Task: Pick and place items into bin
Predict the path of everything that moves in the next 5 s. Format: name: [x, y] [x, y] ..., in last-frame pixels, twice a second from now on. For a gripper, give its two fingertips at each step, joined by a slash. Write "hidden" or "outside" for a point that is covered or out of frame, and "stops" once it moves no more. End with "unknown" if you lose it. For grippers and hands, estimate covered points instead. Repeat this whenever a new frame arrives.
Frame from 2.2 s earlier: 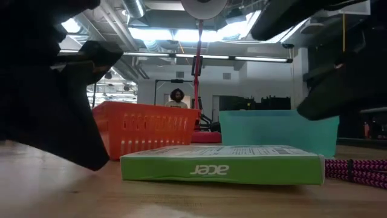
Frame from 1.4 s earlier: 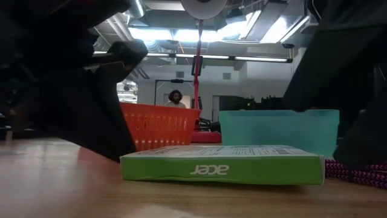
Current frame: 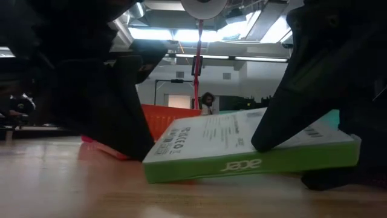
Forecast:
green and white Acer box: [248, 145] [252, 135] [254, 127] [247, 84] [225, 16] [181, 8] [140, 18] [133, 31] [138, 48] [125, 23] [125, 25]
robot's left gripper: [153, 154]/[153, 154] [153, 157]/[153, 157] [148, 159]/[148, 159] [93, 52]/[93, 52] outside outside [31, 1]/[31, 1] [35, 11]/[35, 10] stops
robot's right gripper: [255, 166]/[296, 196] [253, 163]/[283, 186] [263, 173]/[267, 176] [271, 148]/[274, 152] [250, 31]/[254, 36] [204, 27]/[207, 31] [132, 27]/[136, 30] [114, 33]/[117, 36] [123, 65]/[126, 67] [115, 32]/[118, 36] [112, 34]/[114, 38]

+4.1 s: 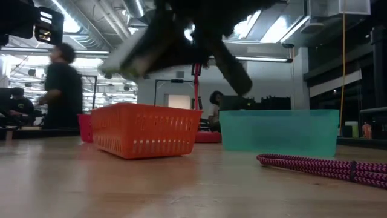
green and white Acer box: [139, 51] [121, 16] [127, 31] [139, 57] [149, 79] [149, 75] [149, 73] hidden hidden hidden hidden
robot's right gripper: [130, 72]/[133, 75] [110, 26]/[112, 30] [114, 38]/[116, 42] [134, 70]/[136, 73] [141, 82]/[145, 86] [137, 80]/[143, 87] [134, 77]/[140, 84] [129, 71]/[143, 89] [124, 67]/[151, 100] [124, 43]/[153, 82] [192, 22]/[207, 44]

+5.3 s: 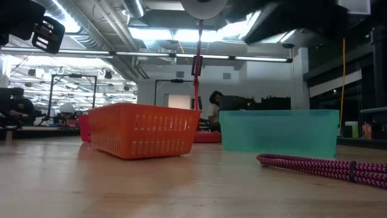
pink braided cable bundle: [342, 170] [342, 170] [342, 170] [342, 169] [342, 168] [334, 161] [308, 131] [276, 92] [261, 69] [267, 41] [264, 35]
robot's left gripper: [39, 9]/[39, 9] [46, 13]/[45, 12] [51, 15]/[50, 15] [57, 18]/[56, 18] [58, 19]/[58, 19] [58, 19]/[58, 19] [58, 20]/[58, 20] [61, 21]/[61, 21] [61, 26]/[61, 26] [67, 37]/[67, 37] [79, 43]/[79, 43]
robot's right gripper: [229, 23]/[241, 41] [309, 49]/[315, 70] [317, 79]/[322, 92] [364, 173]/[361, 172] [362, 191]/[361, 187] [352, 186]/[352, 186] [304, 137]/[304, 137] [267, 80]/[267, 80] [246, 79]/[246, 79] [257, 43]/[257, 43] [259, 29]/[259, 29]

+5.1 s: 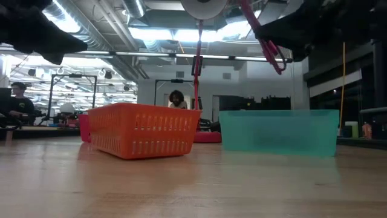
pink braided cable bundle: [262, 35] [269, 38] [276, 41] [282, 44] [273, 50] [264, 55] [275, 82] [282, 97] hidden hidden hidden
robot's left gripper: [85, 46]/[85, 46] [101, 56]/[101, 56] [112, 50]/[112, 50] [114, 51]/[114, 51] [113, 53]/[113, 53] [112, 52]/[112, 52] [110, 60]/[110, 60] stops
robot's right gripper: [256, 32]/[256, 32] [246, 40]/[246, 40] [260, 47]/[260, 47] [280, 44]/[280, 44] [278, 43]/[278, 43] [261, 53]/[261, 53] [278, 90]/[278, 90] [278, 102]/[278, 102] [279, 118]/[279, 118] [276, 117]/[280, 117] [273, 102]/[276, 103]

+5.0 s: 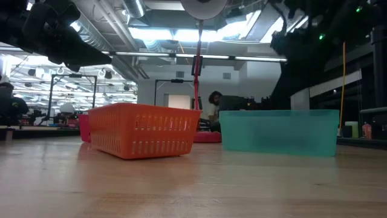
robot's right gripper: [273, 102]/[276, 103] [284, 78]/[282, 83] [339, 78]/[332, 81] outside outside outside outside outside outside outside outside

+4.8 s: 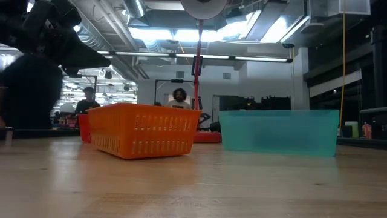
small light green box: hidden hidden hidden hidden [268, 5] [257, 6] [238, 9] [219, 11] [212, 12] stops
robot's left gripper: [109, 63]/[109, 63] [109, 63]/[109, 63] [108, 63]/[108, 63] [107, 62]/[107, 62] [107, 37]/[106, 37] [110, 38]/[101, 29] [126, 27]/[119, 15] [159, 32]/[158, 24] [192, 29]/[194, 22] [200, 18]/[201, 8] [202, 20]/[203, 8]
robot's right gripper: outside outside outside [370, 6]/[347, 17] outside [255, 6]/[251, 12] [230, 15]/[229, 20] [211, 19]/[210, 23] [210, 12]/[209, 17] stops

